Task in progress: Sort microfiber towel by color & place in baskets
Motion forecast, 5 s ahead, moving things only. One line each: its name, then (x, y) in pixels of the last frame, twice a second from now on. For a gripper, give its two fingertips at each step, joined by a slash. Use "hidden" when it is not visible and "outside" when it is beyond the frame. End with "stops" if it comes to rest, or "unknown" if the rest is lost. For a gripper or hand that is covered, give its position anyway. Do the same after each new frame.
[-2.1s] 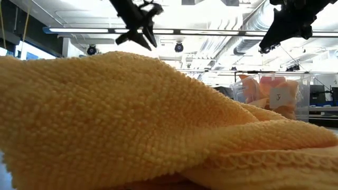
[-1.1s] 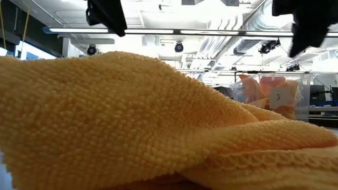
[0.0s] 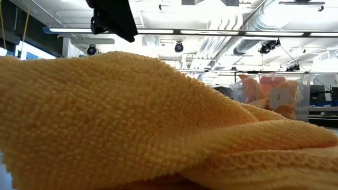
green microfiber towel: hidden hidden (330, 108) (240, 73) (183, 54) (159, 66) hidden hidden hidden hidden hidden
robot's left gripper: (134, 42)/(136, 38) (137, 40)/(139, 36) (139, 46)/(140, 44) (118, 48)/(118, 47) (115, 46)/(115, 46) (115, 47)/(114, 46) (115, 46)/(115, 45) (115, 46)/(115, 45) (115, 46)/(115, 45) (115, 46)/(115, 45) (115, 44)/(115, 42)
robot's right gripper: outside outside outside (241, 59)/(241, 59) (186, 39)/(186, 39) (157, 51)/(157, 51) (154, 86)/(154, 87) (154, 89)/(158, 90) (160, 66)/(164, 69) (175, 66)/(176, 66) (206, 55)/(206, 55)

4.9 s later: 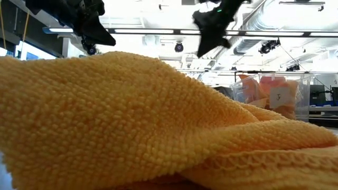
orange microfiber towel: (148, 127) (148, 127) (148, 127) (148, 127) (148, 126) (155, 116) (187, 81) (216, 48) (240, 41) (248, 54) (250, 52)
robot's left gripper: (115, 44)/(115, 43) (130, 30)/(130, 30) (143, 16)/(143, 16) (151, 46)/(155, 41) (134, 107)/(149, 99) (134, 147)/(136, 147) (173, 39)/(173, 39) (201, 12)/(201, 12) (225, 13)/(225, 13) (235, 27)/(235, 27) (236, 23)/(236, 23)
robot's right gripper: (197, 57)/(197, 57) (238, 58)/(238, 58) (258, 47)/(258, 47) (267, 50)/(267, 50) (267, 51)/(267, 51) (268, 51)/(268, 51) (289, 72)/(289, 72) (279, 80)/(279, 80) (269, 77)/(269, 77) (256, 47)/(256, 47) (259, 6)/(260, 7)

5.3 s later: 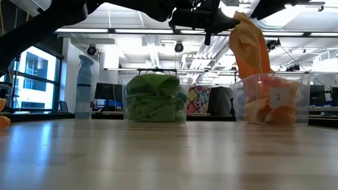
orange microfiber towel: (251, 51) (250, 52) (251, 56) (259, 69) (266, 81) (267, 91) stops
robot's left gripper: (238, 22)/(238, 22) (238, 21)/(238, 21) (232, 26)/(233, 24) (211, 28)/(212, 24) (187, 22)/(189, 17) (159, 25)/(160, 21) (149, 28)/(151, 23) (148, 29)/(150, 24) (148, 29)/(150, 25) (134, 41)/(136, 38) (73, 57)/(73, 57)
robot's right gripper: (252, 18)/(257, 19) (241, 41)/(246, 40) (248, 38)/(248, 38) (266, 53)/(266, 53) (271, 79)/(271, 79) (269, 95)/(269, 95) (265, 106)/(265, 106) (269, 92)/(270, 91) (269, 73)/(272, 71) (257, 55)/(261, 58) (248, 43)/(251, 47)

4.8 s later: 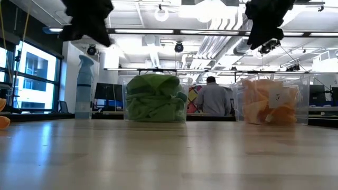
orange microfiber towel: (2, 115) (2, 115) (2, 115) (2, 115) (15, 114) (66, 98) (127, 54) (178, 35) (195, 27) (203, 24) (211, 22)
robot's left gripper: (110, 47)/(111, 46) (13, 58)/(13, 58) outside outside outside (87, 57)/(87, 57) outside outside outside outside outside
robot's right gripper: (249, 46)/(252, 50) (248, 41)/(251, 45) (248, 39)/(251, 43) (248, 40)/(251, 43) (248, 40)/(251, 43) (249, 36)/(251, 41) outside/(216, 5) outside outside outside outside

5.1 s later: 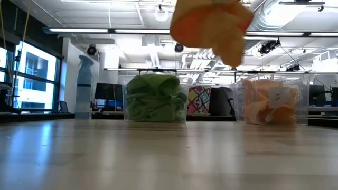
orange microfiber towel: (212, 22) (184, 29) (201, 45) (228, 42) (259, 54) (266, 70) (265, 77) (266, 78) (266, 85) stops
robot's left gripper: outside outside outside outside (110, 29)/(110, 27) (102, 33)/(102, 33) (94, 33)/(94, 33) (88, 34)/(88, 34) (81, 33)/(81, 33) (81, 39)/(81, 39) (82, 43)/(82, 43)
robot's right gripper: outside outside (198, 8)/(198, 9) (218, 5)/(218, 5) (248, 24)/(248, 24) (254, 50)/(254, 50) (259, 66)/(259, 66) (264, 69)/(264, 69) (262, 85)/(262, 85) (259, 98)/(260, 98) (260, 78)/(268, 79)

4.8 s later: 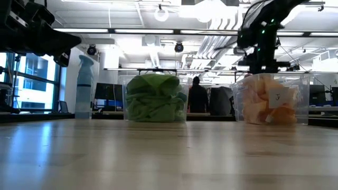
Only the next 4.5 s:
robot's right gripper: (257, 89)/(264, 89) (259, 66)/(268, 67) (249, 54)/(251, 55) (213, 27)/(213, 27) (229, 40)/(229, 40) (248, 50)/(248, 50) (265, 48)/(265, 48) (269, 46)/(269, 46) stops

